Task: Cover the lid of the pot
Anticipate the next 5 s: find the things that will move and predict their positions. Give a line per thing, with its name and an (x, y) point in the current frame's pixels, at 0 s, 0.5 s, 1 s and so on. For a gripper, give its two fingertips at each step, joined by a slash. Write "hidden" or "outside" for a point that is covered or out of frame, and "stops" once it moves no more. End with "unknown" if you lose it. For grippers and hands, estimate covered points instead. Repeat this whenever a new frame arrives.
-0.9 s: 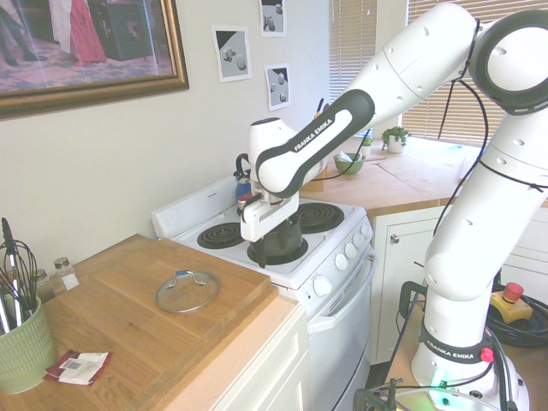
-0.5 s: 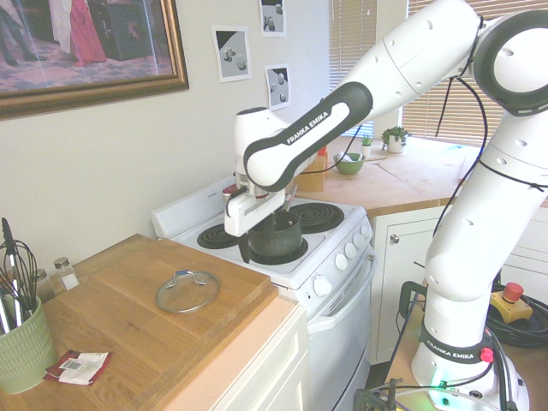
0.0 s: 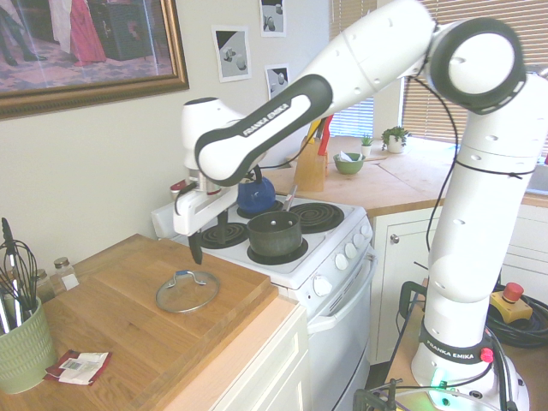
glass pot lid: (188, 291) (188, 291) (188, 291) (188, 291) (188, 291) (188, 290) (189, 289) (177, 273) (188, 231) (234, 216) (264, 209)
robot gripper with black fingers: (199, 264)/(223, 238) (185, 286)/(204, 261) (178, 289)/(196, 263) (172, 290)/(188, 264) (176, 291)/(185, 271) (179, 287)/(186, 274) (182, 282)/(187, 277) (173, 264)/(179, 260) (182, 221)/(190, 218) (229, 206)/(236, 204) (259, 200)/(266, 198)

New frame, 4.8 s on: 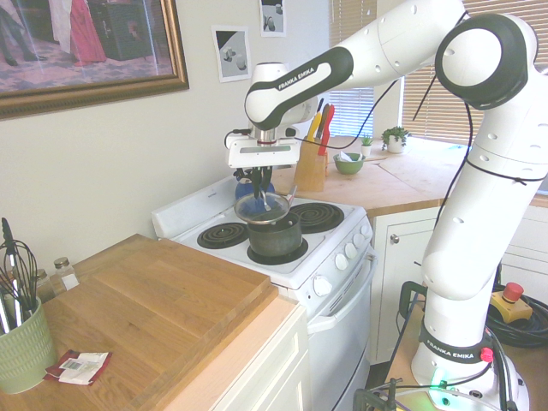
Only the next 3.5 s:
glass pot lid: (262, 207) (266, 211) (271, 214) (271, 215) (274, 219) stops
robot gripper with black fingers: (257, 198)/(264, 196) (262, 202)/(268, 200) (266, 206)/(273, 205) (266, 206)/(273, 205) (268, 211)/(275, 209) (268, 214)/(276, 211) (266, 215)/(277, 212) (263, 215)/(277, 211)

